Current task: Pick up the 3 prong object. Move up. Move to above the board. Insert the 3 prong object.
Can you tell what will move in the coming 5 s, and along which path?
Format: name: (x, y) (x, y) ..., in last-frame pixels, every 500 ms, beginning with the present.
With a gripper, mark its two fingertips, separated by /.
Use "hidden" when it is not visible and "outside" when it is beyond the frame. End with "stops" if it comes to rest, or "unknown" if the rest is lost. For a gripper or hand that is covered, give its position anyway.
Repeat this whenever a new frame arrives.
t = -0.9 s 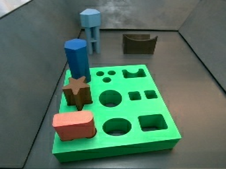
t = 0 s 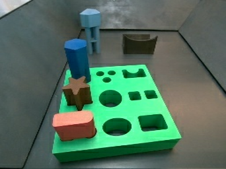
light blue three-prong object: (91, 30) (91, 30) (91, 30) (91, 30) (88, 30) (89, 30) (89, 29) (88, 18) (88, 10) (87, 1) (91, 0)
gripper: (113, 1)/(90, 0) (111, 6)/(89, 6) (109, 11)/(87, 11) (105, 18)/(83, 17) (96, 23)/(83, 23) (95, 23)/(85, 22) (95, 23)/(85, 23) (94, 13)/(84, 13) (94, 1)/(82, 1) outside outside

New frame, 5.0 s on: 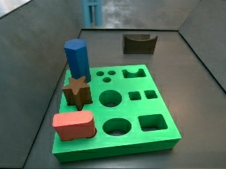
light blue three-prong object: (91, 0) (105, 0) (110, 2) (113, 5) (111, 14) (108, 23) (105, 33) (102, 36) (101, 40) (101, 43) (102, 46)
gripper: outside outside outside outside outside (119, 7)/(105, 11) (114, 20)/(102, 24) (111, 23)/(100, 28) (110, 26)/(99, 32) (111, 31)/(99, 36) (112, 32)/(101, 38)

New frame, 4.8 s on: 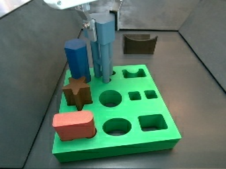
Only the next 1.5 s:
light blue three-prong object: (101, 46) (103, 46) (105, 46) (106, 46)
gripper: (112, 32)/(100, 38) (114, 32)/(103, 38) (117, 34)/(104, 38) (118, 39)/(105, 43)

